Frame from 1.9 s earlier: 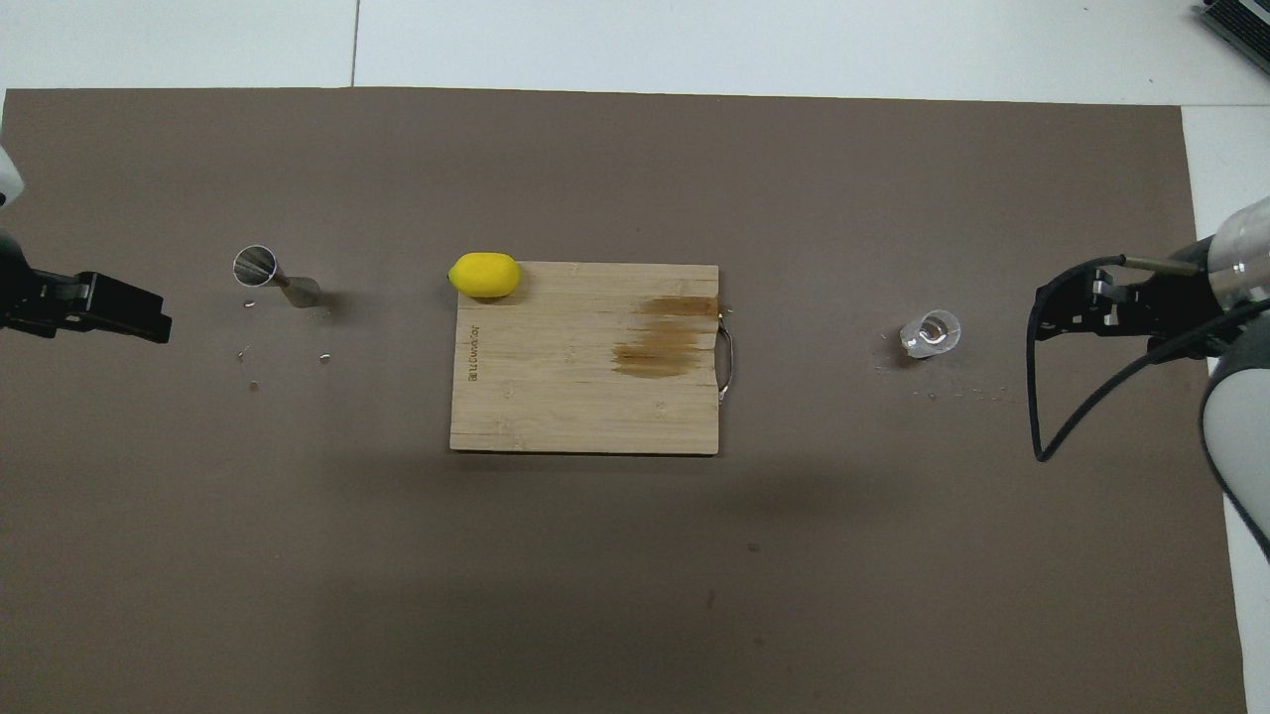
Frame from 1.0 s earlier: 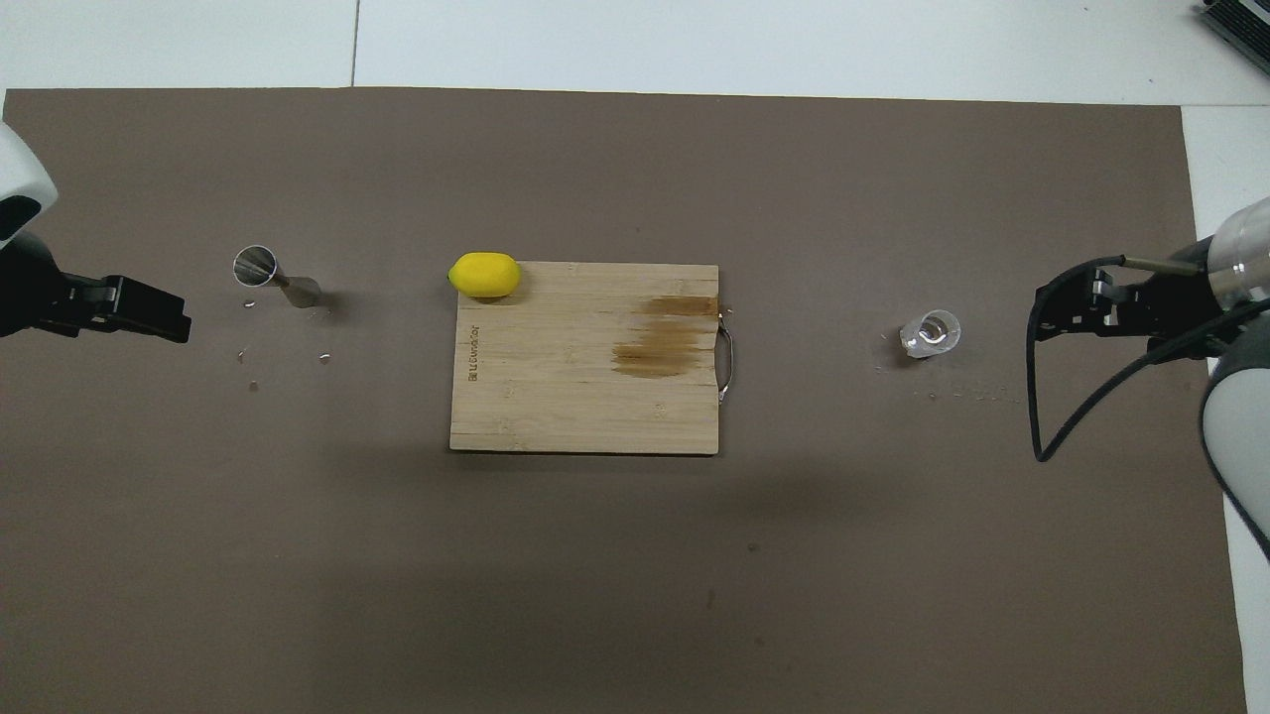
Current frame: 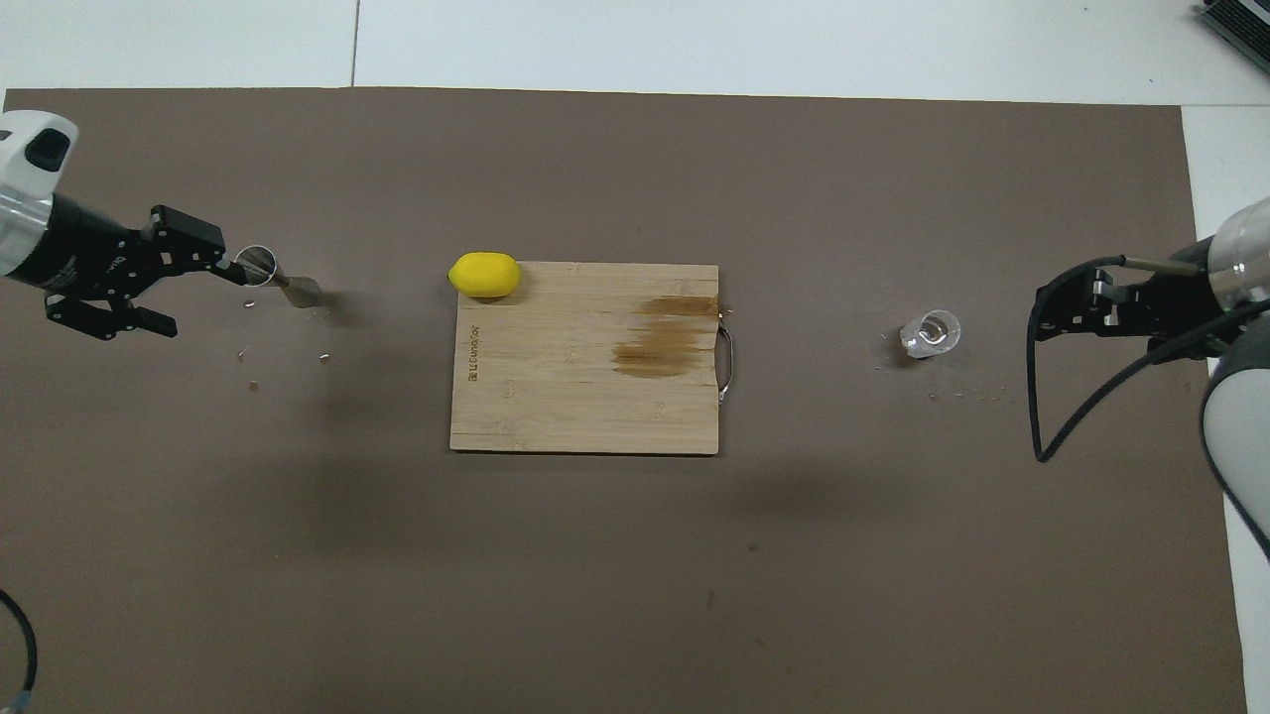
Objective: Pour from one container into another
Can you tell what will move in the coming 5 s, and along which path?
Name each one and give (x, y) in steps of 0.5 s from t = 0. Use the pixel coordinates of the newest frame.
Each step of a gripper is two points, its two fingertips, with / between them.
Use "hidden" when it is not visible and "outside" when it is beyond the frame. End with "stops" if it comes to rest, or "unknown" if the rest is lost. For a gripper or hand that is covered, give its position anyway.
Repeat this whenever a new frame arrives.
metal jigger: (276, 278) (276, 278) (276, 278) (276, 278) (276, 278) (276, 278) (275, 274) (280, 263) (392, 232) (532, 225) (633, 252)
robot's left gripper: (238, 277)/(173, 325) (191, 262)/(178, 342) (196, 244)/(213, 314) (227, 236)/(250, 301) (241, 230)/(265, 294) (247, 231)/(269, 292) (256, 241)/(271, 279) (251, 227)/(264, 264) (322, 173)/(332, 215) (550, 172)/(565, 215) (658, 222)/(680, 261)
robot's right gripper: (1149, 350)/(1042, 328) (1149, 350)/(1042, 328) (1148, 350)/(1041, 329) (1145, 350)/(1038, 329) (1144, 350)/(1037, 329) (1145, 350)/(1037, 329) (1145, 350)/(1037, 329) (1145, 350)/(1037, 329) (1147, 347)/(1040, 325) (1164, 354)/(1065, 309) (1129, 354)/(1059, 284)

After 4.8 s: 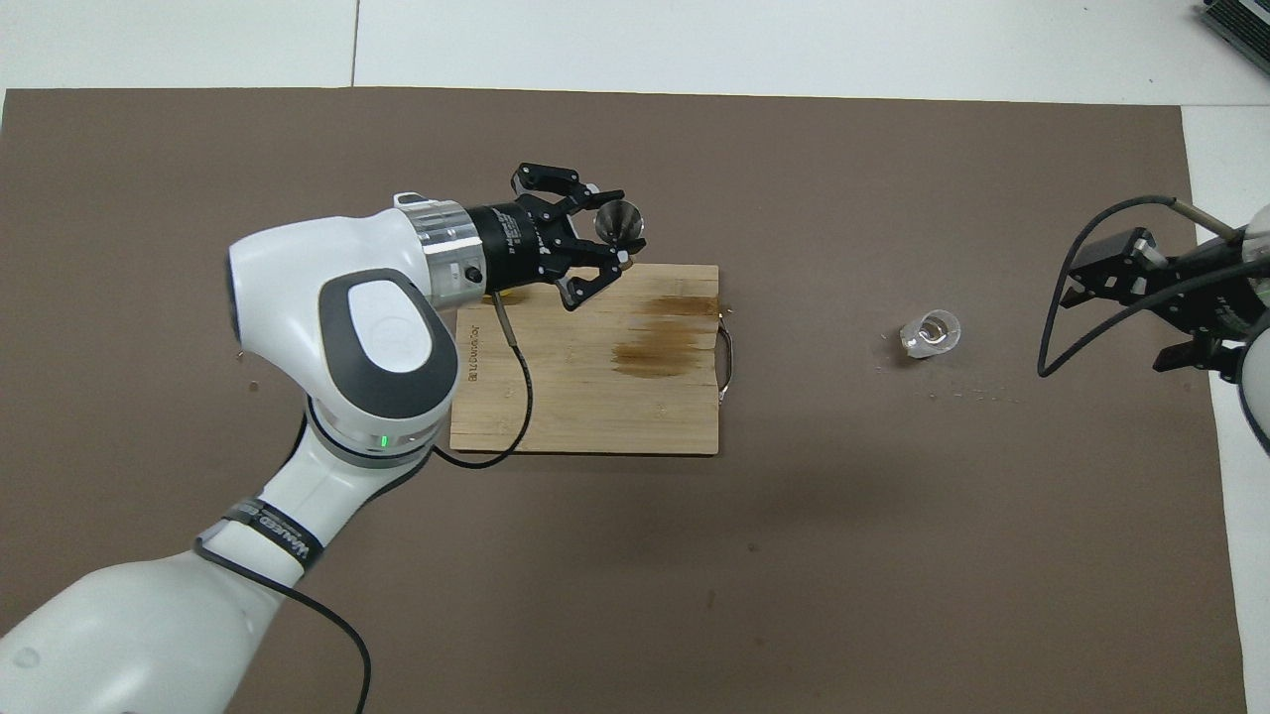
metal jigger: (621, 238) (645, 266) (670, 293) (674, 304) stops
clear shot glass: (931, 333) (931, 333) (931, 333) (931, 333) (931, 333) (931, 333) (931, 333) (931, 333) (933, 327) (926, 296) (870, 270)
robot's left gripper: (620, 196)/(639, 237) (677, 247)/(698, 284) (684, 269)/(703, 305) (678, 268)/(699, 311) (660, 255)/(689, 326) (620, 238)/(636, 315) (548, 220)/(535, 302) (383, 161)/(358, 245) (233, 144)/(189, 222) (227, 223)/(134, 253) (213, 335)/(107, 343)
robot's right gripper: (1157, 357)/(1070, 298) (1107, 350)/(1055, 273) (1068, 337)/(1039, 262) (1012, 341)/(998, 271) (973, 348)/(963, 281) (950, 370)/(939, 305) (939, 371)/(927, 306) (927, 370)/(915, 308) (925, 348)/(918, 313) (916, 318)/(913, 280) (862, 294)/(860, 255)

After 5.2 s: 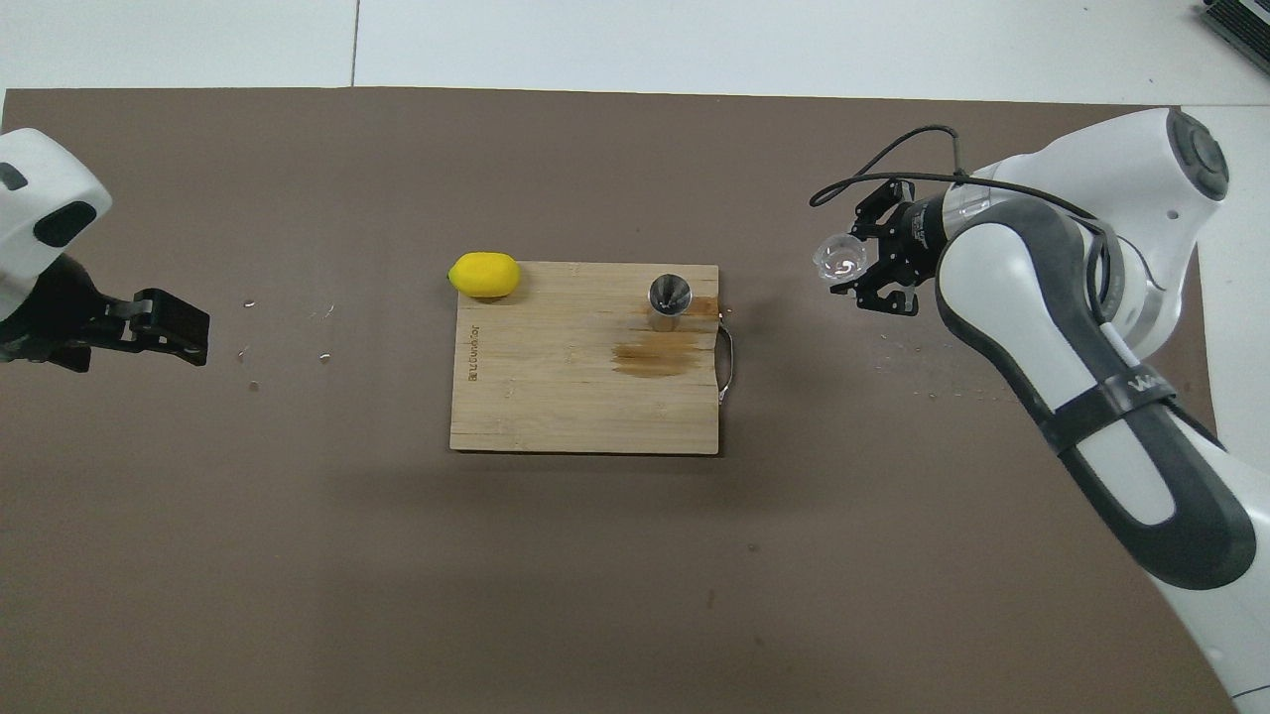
clear shot glass: (841, 260) (788, 263) (744, 272) (724, 275) (707, 284) (699, 289) (697, 294) (698, 298) (695, 295) (696, 286) (710, 270)
robot's left gripper: (195, 352)/(84, 359) (164, 360)/(47, 369) (173, 349)/(59, 358) (178, 345)/(66, 354) (171, 345)/(60, 351) (177, 344)/(65, 350) (188, 347)/(78, 352) (177, 347)/(67, 353) stops
robot's right gripper: (835, 287)/(834, 247) (790, 291)/(788, 250) (750, 298)/(748, 257) (737, 298)/(732, 257) (729, 302)/(721, 261) (722, 303)/(713, 262) (725, 302)/(712, 261) (724, 306)/(710, 266) (730, 298)/(715, 258) (718, 305)/(706, 264) (724, 297)/(717, 255)

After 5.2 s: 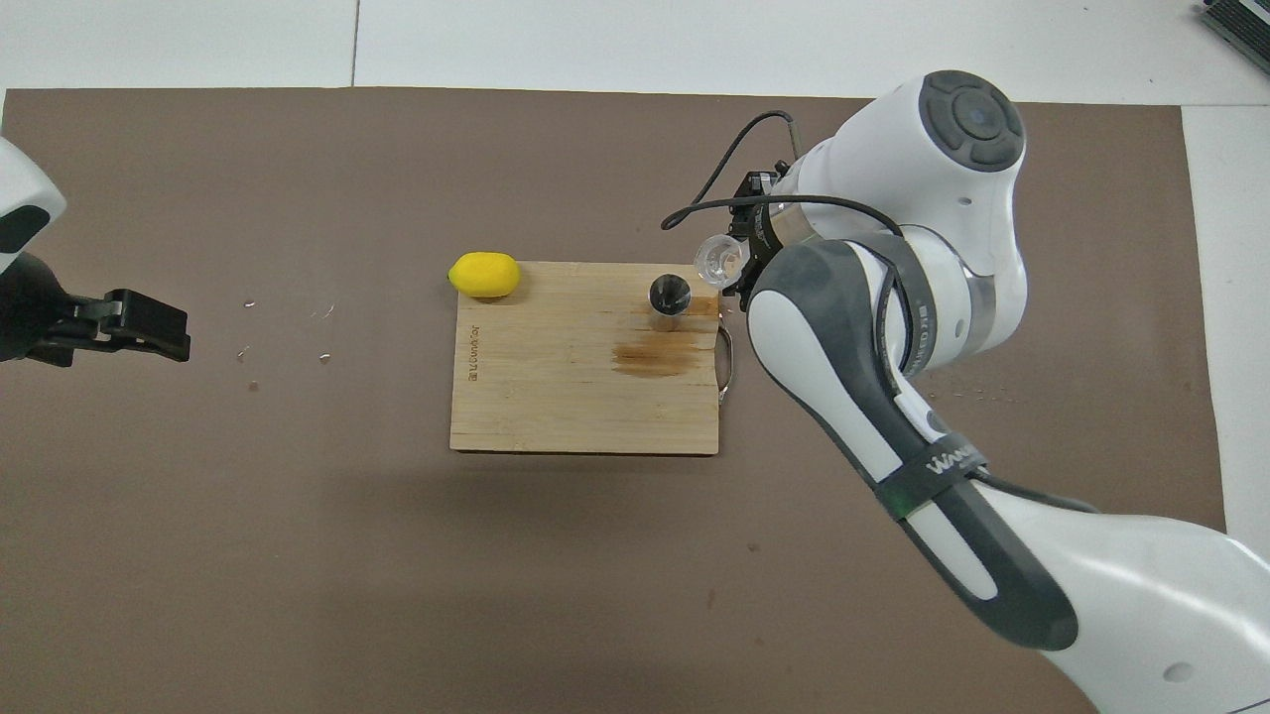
clear shot glass: (720, 260) (807, 261) (885, 308) (920, 346) (931, 358) stops
robot's right gripper: (732, 288)/(727, 246) (813, 280)/(809, 240) (878, 333)/(870, 296) (916, 369)/(907, 334) (927, 382)/(915, 340) (972, 384)/(955, 316) (1005, 401)/(956, 344) (954, 407)/(881, 377) (1000, 363)/(915, 343) (1087, 318)/(987, 301) (1129, 315)/(1023, 296)

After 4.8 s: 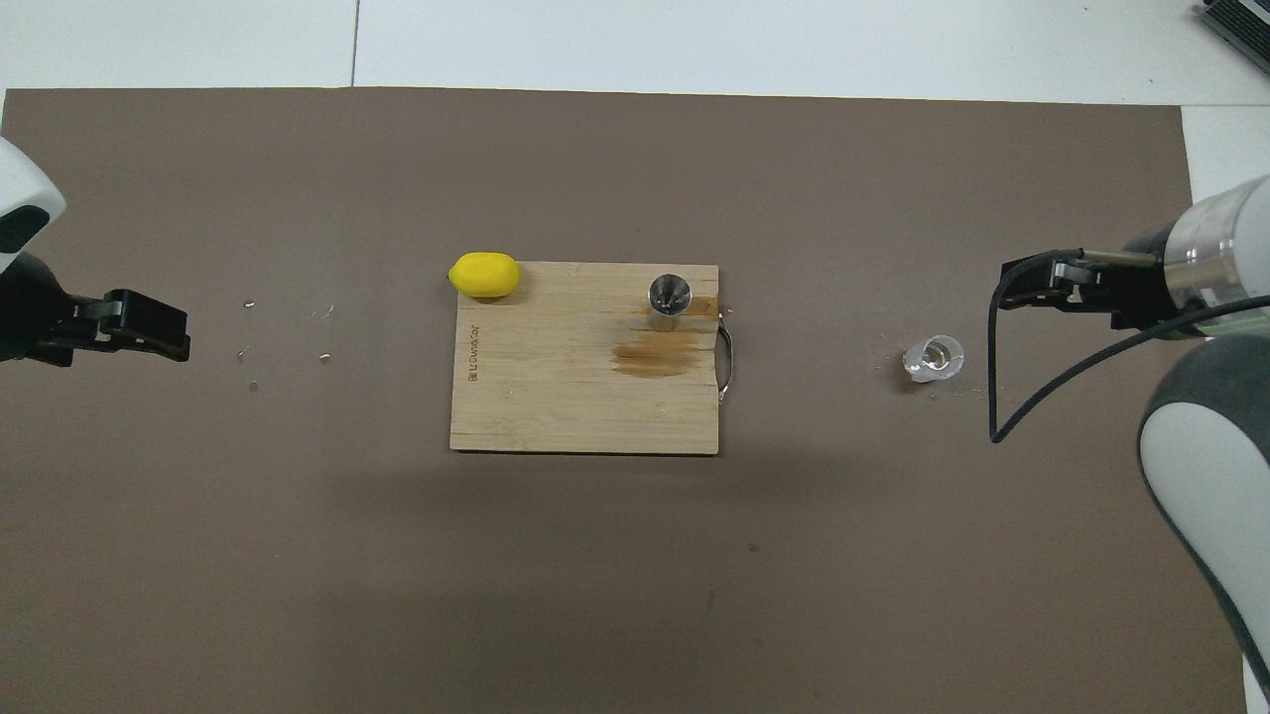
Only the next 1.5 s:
robot's right gripper: (1112, 315)/(1008, 297) (1136, 322)/(1029, 303) (1137, 324)/(1029, 307) (1132, 338)/(1026, 328)

